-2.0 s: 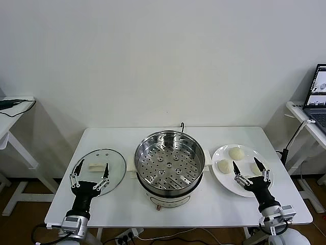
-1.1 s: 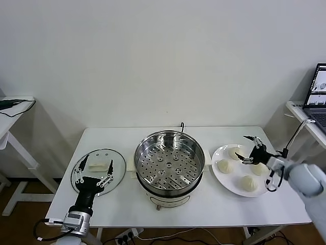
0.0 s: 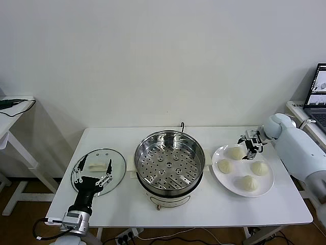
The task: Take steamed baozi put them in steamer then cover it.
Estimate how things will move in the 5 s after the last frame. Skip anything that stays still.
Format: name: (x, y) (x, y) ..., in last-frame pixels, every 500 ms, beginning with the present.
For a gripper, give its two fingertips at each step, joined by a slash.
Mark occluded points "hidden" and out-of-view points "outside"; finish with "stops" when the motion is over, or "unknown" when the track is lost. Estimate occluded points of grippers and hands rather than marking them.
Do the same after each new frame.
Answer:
white baozi: (236, 153) (236, 153) (236, 153) (239, 148) (238, 131) (207, 128) (178, 138) (169, 144) (167, 148) stops
robot's left gripper: (86, 156)/(111, 161) (88, 156)/(112, 161) (86, 155)/(111, 160) (86, 154)/(111, 159) (86, 153)/(112, 158) (82, 153)/(108, 158) (78, 155)/(104, 159) (77, 155)/(103, 159) (76, 156)/(102, 160) (80, 156)/(105, 162) (82, 158)/(107, 163)
robot's right gripper: (240, 145)/(244, 161) (239, 146)/(244, 161) (238, 148)/(242, 160) (240, 144)/(245, 156) (232, 125)/(242, 137) (198, 127)/(214, 133) (172, 138)/(187, 139) (165, 143)/(179, 145) (163, 145)/(181, 148) (193, 128)/(210, 141) (228, 141)/(237, 158)

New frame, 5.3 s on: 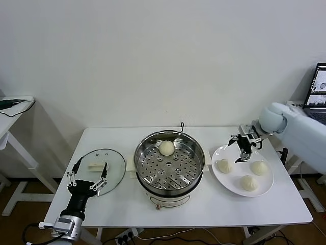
white baozi: (225, 166) (225, 166) (225, 166) (226, 166) (235, 157) (216, 155) (191, 155) (166, 156) (154, 162) (150, 166) (150, 166)
robot's left gripper: (81, 158)/(106, 164) (82, 159)/(107, 164) (82, 160)/(106, 165) (82, 160)/(107, 165) (84, 159)/(109, 164) (82, 157)/(107, 163) (78, 154)/(104, 160) (72, 154)/(99, 159) (69, 155)/(95, 160) (70, 155)/(96, 160) (73, 155)/(100, 160)
robot's right gripper: (232, 147)/(238, 164) (229, 155)/(232, 172) (227, 160)/(230, 176) (228, 162)/(230, 174) (238, 151)/(241, 164) (219, 139)/(222, 154) (187, 144)/(190, 160) (165, 149)/(168, 164) (153, 155)/(156, 171) (165, 144)/(169, 163) (218, 141)/(224, 161)

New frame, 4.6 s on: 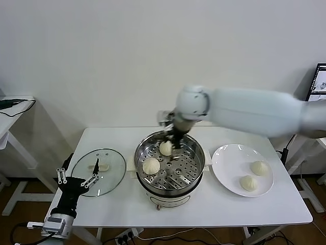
white baozi: (249, 183) (249, 183) (249, 183) (249, 183) (249, 183) (249, 183) (245, 166) (236, 146) (206, 133) (185, 148) (178, 163)
robot's left gripper: (71, 155)/(97, 160) (74, 155)/(101, 160) (76, 155)/(102, 161) (78, 156)/(104, 161) (78, 156)/(104, 162) (78, 156)/(104, 162) (79, 155)/(104, 161) (78, 154)/(104, 161) (74, 155)/(101, 161) (68, 154)/(95, 159) (64, 155)/(91, 160)
robot's right gripper: (174, 141)/(179, 160) (227, 145)/(233, 164) (250, 164)/(258, 183) (253, 172)/(260, 190) (250, 175)/(257, 193) (250, 177)/(255, 192) (252, 169)/(257, 183) (234, 135)/(243, 150) (200, 126)/(215, 136) (177, 147)/(194, 151) (164, 166)/(181, 168)

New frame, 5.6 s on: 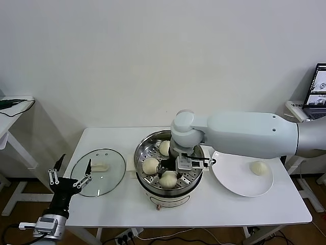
white baozi: (259, 168) (259, 168) (259, 168) (259, 168) (259, 168) (259, 168) (259, 168) (259, 168) (261, 164) (253, 155) (227, 146)
robot's left gripper: (63, 155)/(90, 160) (63, 155)/(90, 160) (66, 155)/(93, 160) (69, 155)/(96, 160) (73, 155)/(99, 161) (74, 155)/(101, 161) (74, 156)/(100, 162) (74, 156)/(100, 161) (75, 156)/(101, 161) (76, 153)/(103, 159) (75, 150)/(101, 156)
robot's right gripper: (163, 178)/(180, 179) (162, 169)/(183, 172) (201, 137)/(218, 151) (247, 147)/(257, 165) (265, 156)/(272, 173) (264, 159)/(270, 176) (261, 161)/(266, 177) (260, 161)/(265, 176) (262, 161)/(267, 174) (262, 143)/(266, 158) (231, 132)/(236, 149)

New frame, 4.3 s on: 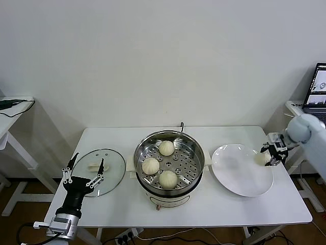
white baozi: (263, 159) (237, 150) (212, 144) (192, 151) (186, 156) (185, 161) stops
robot's left gripper: (76, 154)/(102, 160) (76, 151)/(102, 157) (72, 149)/(99, 154) (65, 149)/(93, 154) (64, 150)/(91, 155) (64, 150)/(91, 155) (65, 151)/(92, 156) (63, 150)/(90, 154) (67, 148)/(94, 153) (74, 152)/(99, 157) (73, 162)/(92, 171)
robot's right gripper: (264, 153)/(268, 166) (245, 132)/(250, 147) (213, 138)/(219, 154) (194, 143)/(200, 159) (188, 149)/(194, 164) (186, 153)/(192, 168) (188, 146)/(195, 164) (193, 120)/(194, 140) (219, 83)/(203, 99) (251, 122)/(229, 126) (265, 148)/(241, 147)

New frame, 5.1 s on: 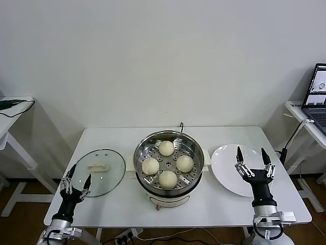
glass lid with cream handle: (98, 173) (98, 173) (98, 173) (98, 173) (98, 172) (95, 167) (88, 158) (91, 152) (130, 153) (155, 154) (167, 156)
robot's left gripper: (75, 164)/(91, 174) (87, 167)/(94, 177) (93, 160)/(97, 170) (95, 154)/(99, 164) (97, 153)/(100, 160) (98, 155)/(99, 156) (79, 142)/(80, 144) (87, 131)/(88, 133) (129, 131)/(129, 134) (157, 132)/(157, 135) (169, 135)/(169, 137)
robot's right gripper: (266, 150)/(242, 148) (268, 157)/(244, 154) (270, 159)/(246, 156) (270, 160)/(246, 157) (267, 161)/(243, 158) (266, 160)/(242, 157) (266, 157)/(243, 154) (269, 157)/(245, 154) stops

